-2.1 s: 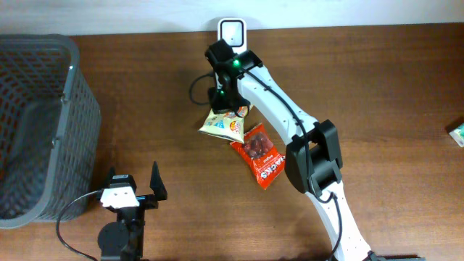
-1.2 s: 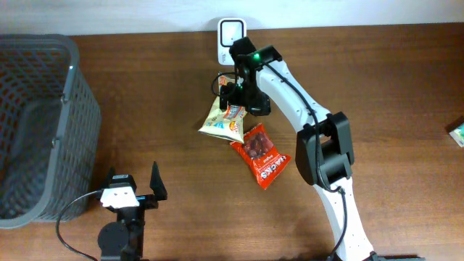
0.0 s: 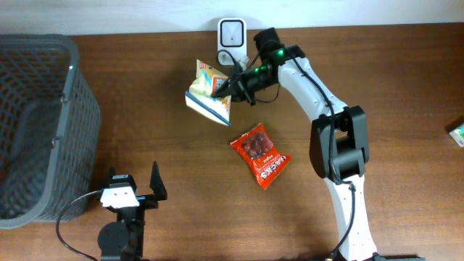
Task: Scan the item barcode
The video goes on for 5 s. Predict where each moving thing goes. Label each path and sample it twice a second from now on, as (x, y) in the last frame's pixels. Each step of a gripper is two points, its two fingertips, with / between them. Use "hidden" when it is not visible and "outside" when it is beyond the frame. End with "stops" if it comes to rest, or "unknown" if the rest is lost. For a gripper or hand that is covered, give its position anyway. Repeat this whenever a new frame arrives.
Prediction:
pale yellow snack bag: (210, 93) (209, 89) (208, 88) (208, 87) (210, 86) (214, 81) (215, 76) (215, 75) (215, 84) (223, 96) (223, 96)
robot's right gripper: (214, 95)/(214, 95) (213, 90)/(213, 90) (212, 91)/(212, 91) (213, 87)/(213, 87) (216, 88)/(217, 88) (218, 87)/(218, 87) (226, 77)/(226, 77) (229, 75)/(229, 75) (223, 57)/(223, 57) (224, 65)/(249, 67) (227, 91)/(249, 70)

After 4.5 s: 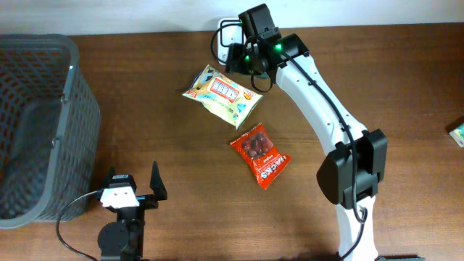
pale yellow snack bag: (223, 96) (223, 96) (223, 96) (219, 86) (211, 46) (225, 32) (232, 74) (236, 98) (235, 97) (239, 86) (310, 64)
robot's right gripper: (226, 64)/(247, 67) (227, 89)/(250, 69) (223, 113)/(236, 90) (227, 97)/(227, 97) (221, 47)/(221, 47) (229, 15)/(229, 15) (228, 29)/(228, 29) (240, 86)/(257, 76) (236, 108)/(246, 90) (239, 99)/(240, 98) (327, 34)/(327, 34)

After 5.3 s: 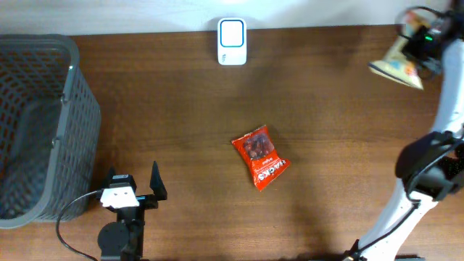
pale yellow snack bag: (403, 57) (429, 90) (450, 117) stops
red Hacks candy packet: (261, 157) (261, 157) (261, 157) (261, 157) (261, 157) (261, 157) (262, 157) (261, 155) (254, 149) (248, 144) (246, 142)
robot's right gripper: (411, 59)/(411, 59) outside (459, 90)/outside (315, 80)/(336, 85) (236, 136)/(265, 120) (247, 162)/(274, 147) (254, 158)/(270, 150) (256, 157)/(272, 150) (239, 141)/(256, 138) (258, 129)/(265, 128) (249, 134)/(249, 134)

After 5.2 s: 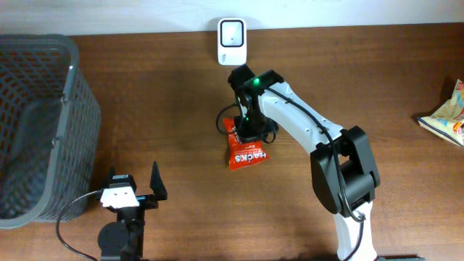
red Hacks candy packet: (246, 142) (246, 143) (246, 144) (246, 144) (246, 144) (246, 144) (246, 143) (246, 142) (244, 133) (234, 114) (223, 102)
robot's right gripper: (252, 141)/(252, 141) (255, 146)/(255, 146) (241, 134)/(265, 128) (246, 132)/(258, 130) (248, 129)/(252, 128) (239, 132)/(262, 127) (244, 148)/(262, 144) (245, 145)/(253, 143) (245, 135)/(245, 135) (234, 112)/(235, 112) (225, 100)/(225, 100)

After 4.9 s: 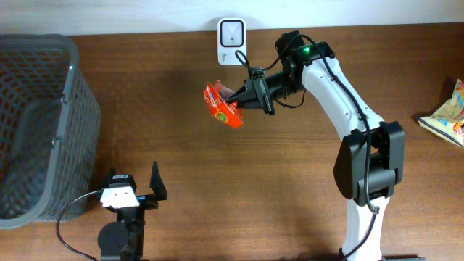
red Hacks candy packet: (224, 104) (220, 94) (226, 46) (228, 20) (232, 21) (290, 43) (384, 80) (427, 102) (421, 101) stops
robot's right gripper: (225, 102)/(225, 102) (223, 95)/(223, 96) (226, 46)/(226, 46) (231, 26)/(231, 26) (230, 38)/(230, 39) (323, 15)/(323, 15) (445, 87)/(445, 87) (432, 97)/(440, 108) (437, 76)/(447, 95) (384, 85)/(413, 114) (357, 166)/(391, 190)

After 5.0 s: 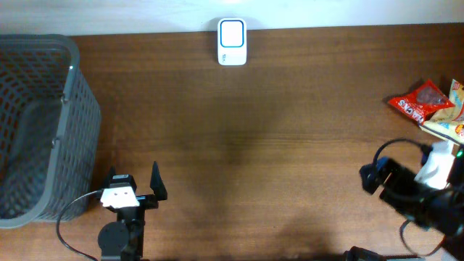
robot's right gripper: (357, 166)/(391, 190) (355, 179)/(389, 203) (342, 168)/(379, 177) (310, 175)/(344, 161) (309, 169)/(345, 152) (322, 157)/(359, 151) (332, 156)/(370, 156) stops

